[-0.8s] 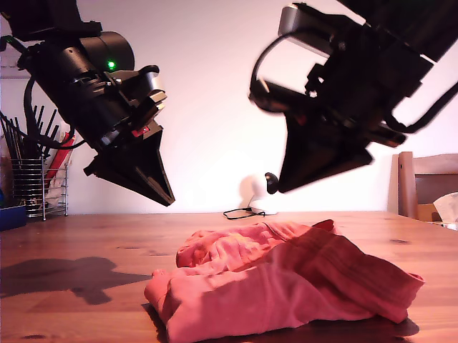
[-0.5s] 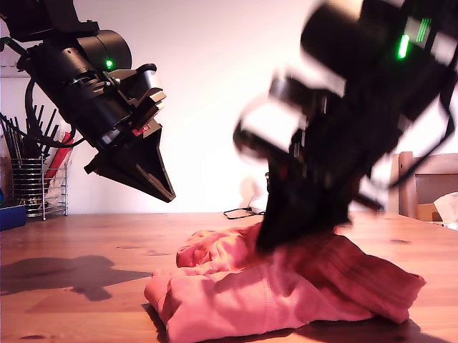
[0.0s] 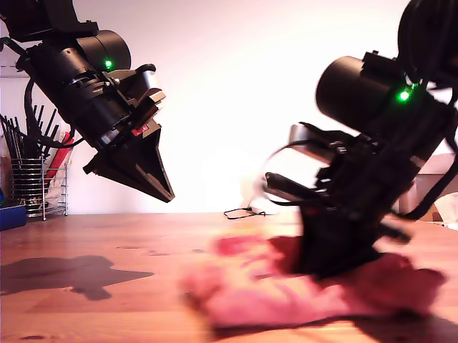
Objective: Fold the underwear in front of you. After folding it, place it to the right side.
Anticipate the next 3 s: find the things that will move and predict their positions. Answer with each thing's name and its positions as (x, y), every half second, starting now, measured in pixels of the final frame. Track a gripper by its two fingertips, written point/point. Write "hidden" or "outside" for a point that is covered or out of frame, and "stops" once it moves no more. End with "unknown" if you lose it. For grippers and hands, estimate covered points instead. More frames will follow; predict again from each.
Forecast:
pink underwear: (313, 282) (398, 267) (400, 263) stops
robot's left gripper: (174, 201)/(174, 201) (173, 201)/(174, 201) (175, 200)/(175, 199) (179, 146)/(179, 146) (151, 147)/(151, 146) (115, 70)/(115, 70) (112, 37)/(112, 37)
robot's right gripper: (297, 292)/(298, 292) (418, 280)/(419, 280) (411, 260)/(412, 260) (344, 160)/(344, 160) (323, 162)/(324, 162) (348, 80)/(349, 80) (378, 25)/(379, 25)

